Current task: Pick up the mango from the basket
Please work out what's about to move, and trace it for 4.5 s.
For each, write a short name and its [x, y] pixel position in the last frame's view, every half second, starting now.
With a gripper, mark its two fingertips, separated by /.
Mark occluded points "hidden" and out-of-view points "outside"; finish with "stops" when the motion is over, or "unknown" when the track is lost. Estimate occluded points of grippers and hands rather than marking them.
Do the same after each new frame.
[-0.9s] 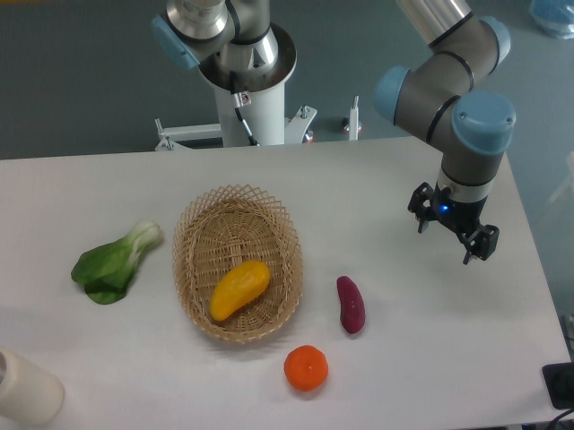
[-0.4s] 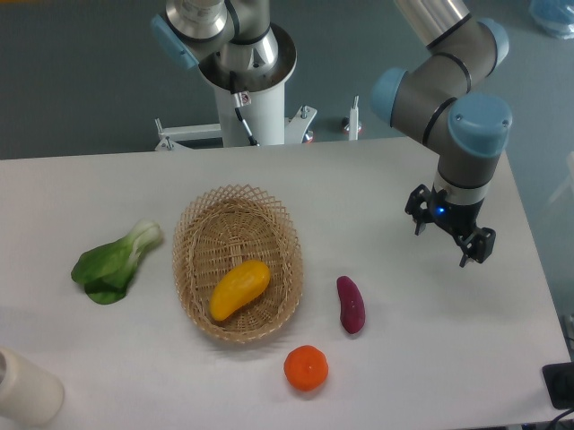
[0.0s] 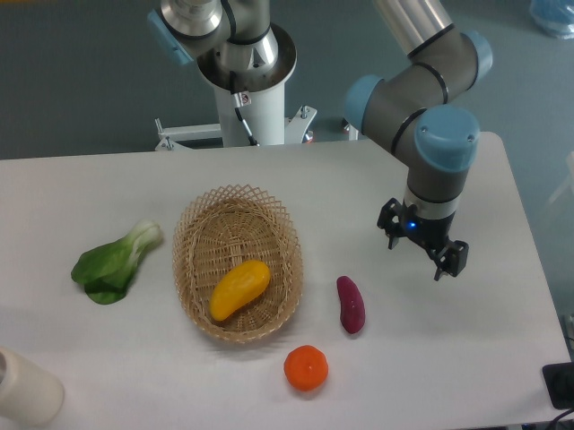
yellow mango: [239, 289] [239, 289] [239, 289] [239, 289] [239, 289] [239, 290] [248, 289] [290, 290] [356, 279] [410, 266]
gripper: [438, 276]/[395, 247] [385, 294]/[340, 268] [291, 316]/[248, 287] [254, 299]/[214, 272] [256, 297]/[218, 270] [249, 295]/[224, 278] [249, 289]/[238, 282] [294, 292]/[281, 286] [366, 279]/[352, 273] [422, 260]/[409, 252]

